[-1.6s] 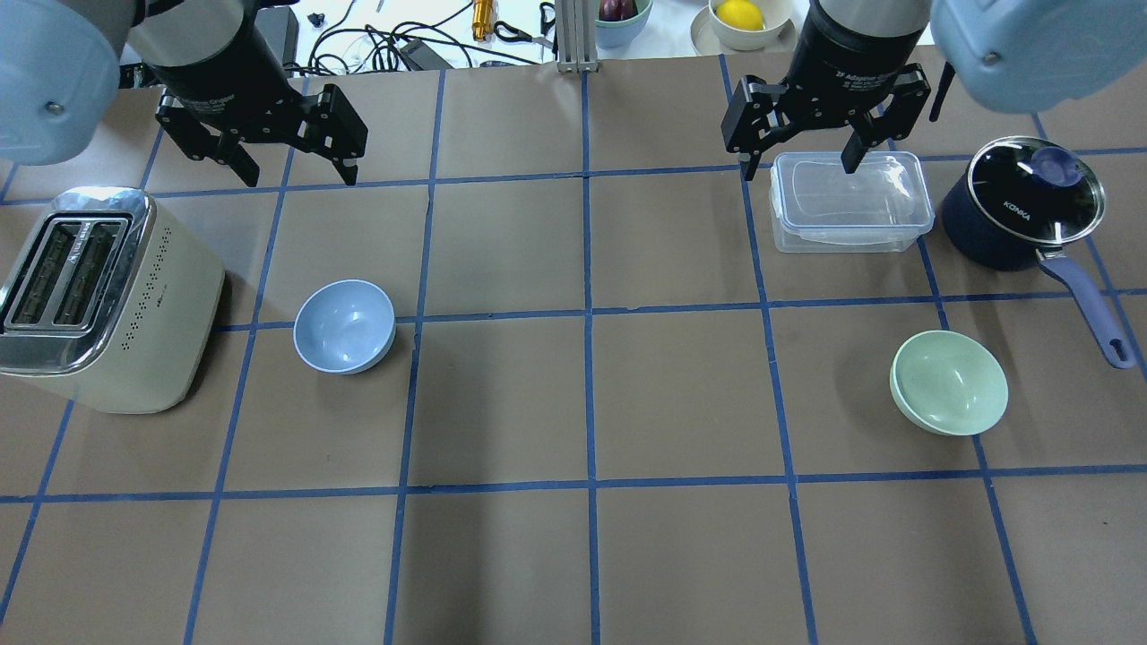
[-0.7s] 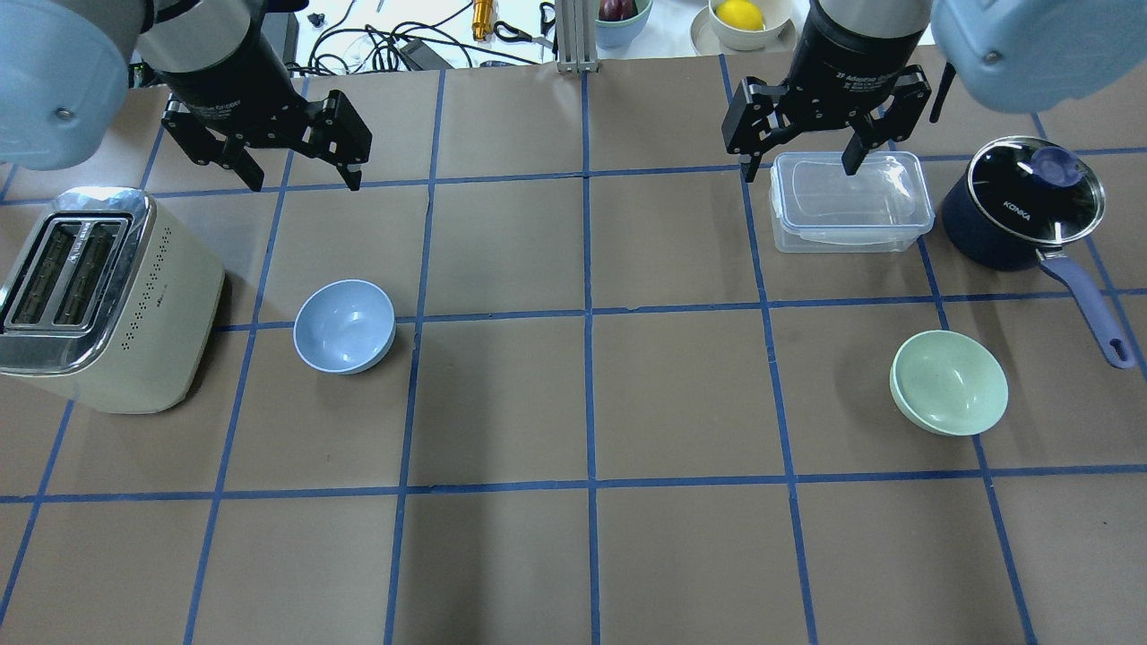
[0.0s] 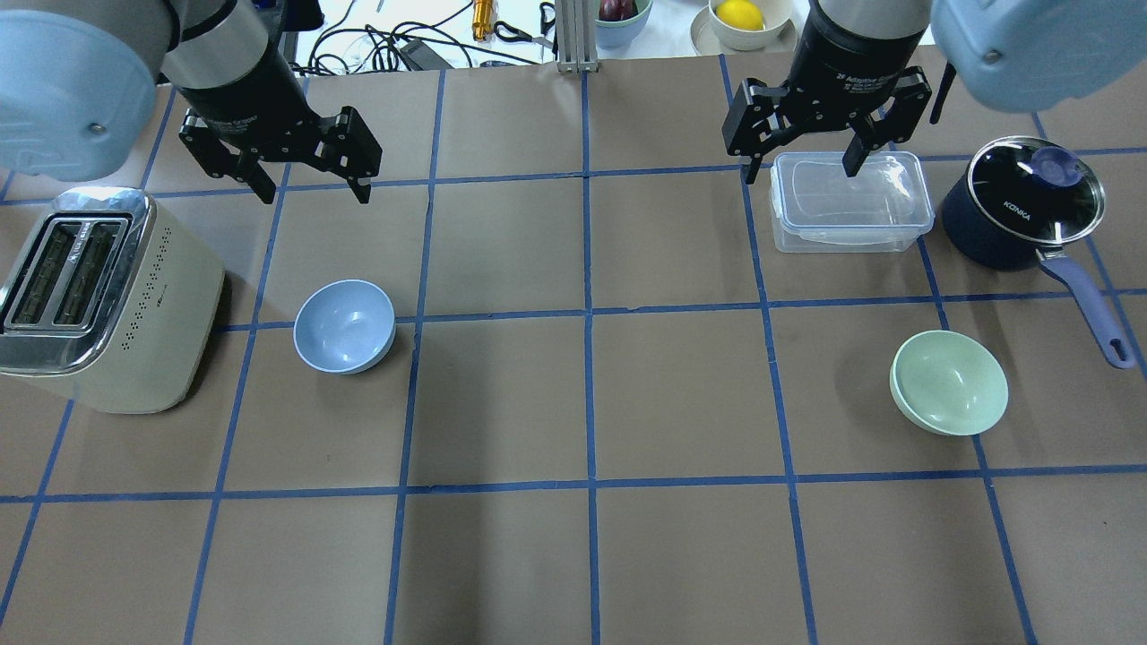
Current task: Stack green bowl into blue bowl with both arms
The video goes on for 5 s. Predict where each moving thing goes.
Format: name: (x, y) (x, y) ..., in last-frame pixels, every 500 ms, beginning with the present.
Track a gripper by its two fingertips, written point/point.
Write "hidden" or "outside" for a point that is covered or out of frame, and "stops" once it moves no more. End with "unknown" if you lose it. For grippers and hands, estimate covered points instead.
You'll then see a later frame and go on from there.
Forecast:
blue bowl: (344, 326) (344, 326) (344, 326) (345, 326) (363, 319) (417, 306) (517, 304) (572, 323) (584, 321) stops
robot's left gripper: (276, 198)/(364, 197) (319, 238)/(396, 238) (359, 299)/(425, 300) (378, 317)/(435, 318) (402, 325)/(414, 325) (459, 299)/(466, 299) (583, 302)/(588, 301) (614, 316)/(620, 315) (560, 258)/(611, 250) (374, 188)/(448, 187) (251, 175)/(340, 178)
robot's right gripper: (751, 176)/(843, 170) (751, 176)/(844, 171) (751, 178)/(844, 172) (752, 179)/(844, 173) (752, 179)/(845, 173) (752, 179)/(844, 173) (752, 180)/(845, 174) (752, 179)/(845, 173) (777, 184)/(867, 175) (888, 228)/(969, 216) (983, 309)/(1058, 301)

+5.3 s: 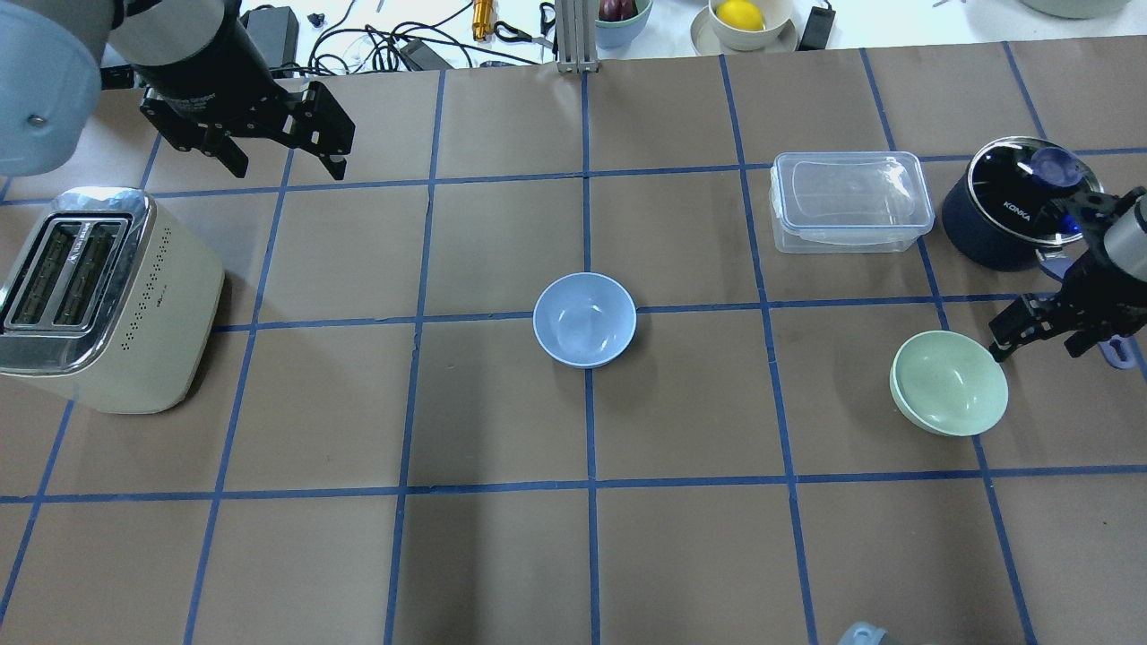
green bowl: (948, 382) (951, 377) (954, 372) (954, 363) (905, 289) (826, 265) (727, 278) (628, 291) (588, 306) stops
robot's right gripper: (996, 353)/(1068, 349) (986, 389)/(1027, 389) (984, 386)/(1010, 386) (1008, 359)/(1011, 358) (988, 282)/(991, 282) (841, 245)/(844, 245) (705, 261)/(708, 262) (655, 285)/(658, 286) (638, 301)/(641, 302) (626, 283)/(663, 284) (627, 203)/(706, 200)

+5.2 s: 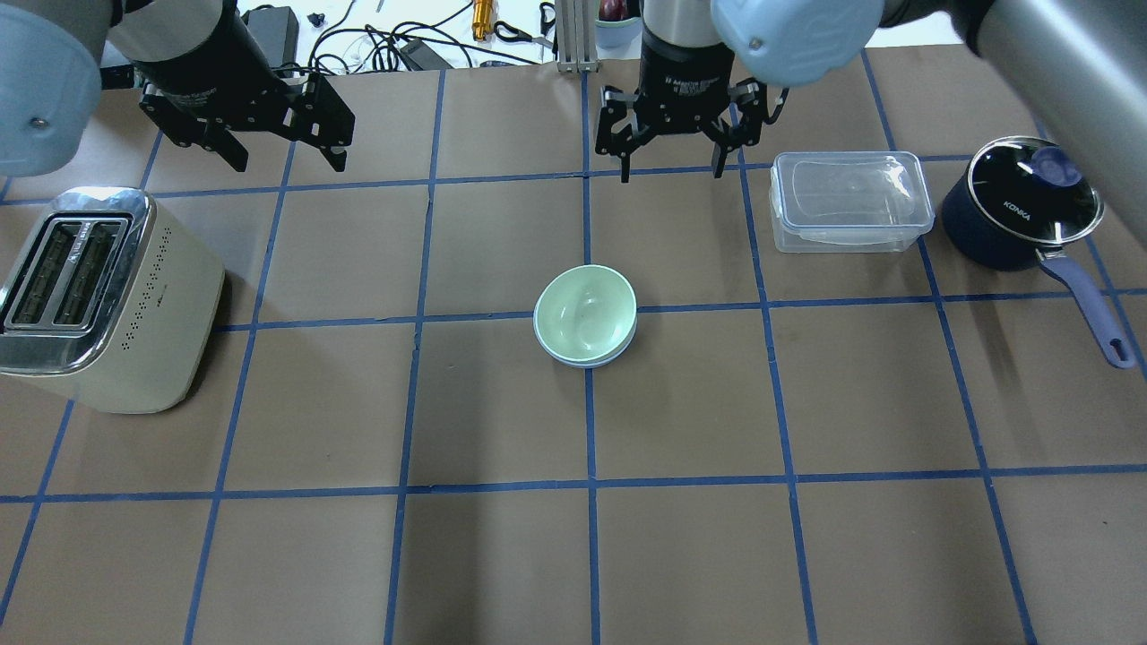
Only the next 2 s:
robot's right gripper: (629, 175)/(713, 171) (657, 174)/(750, 163) (668, 186)/(763, 175) (728, 160)/(823, 152) (754, 170)/(850, 161)

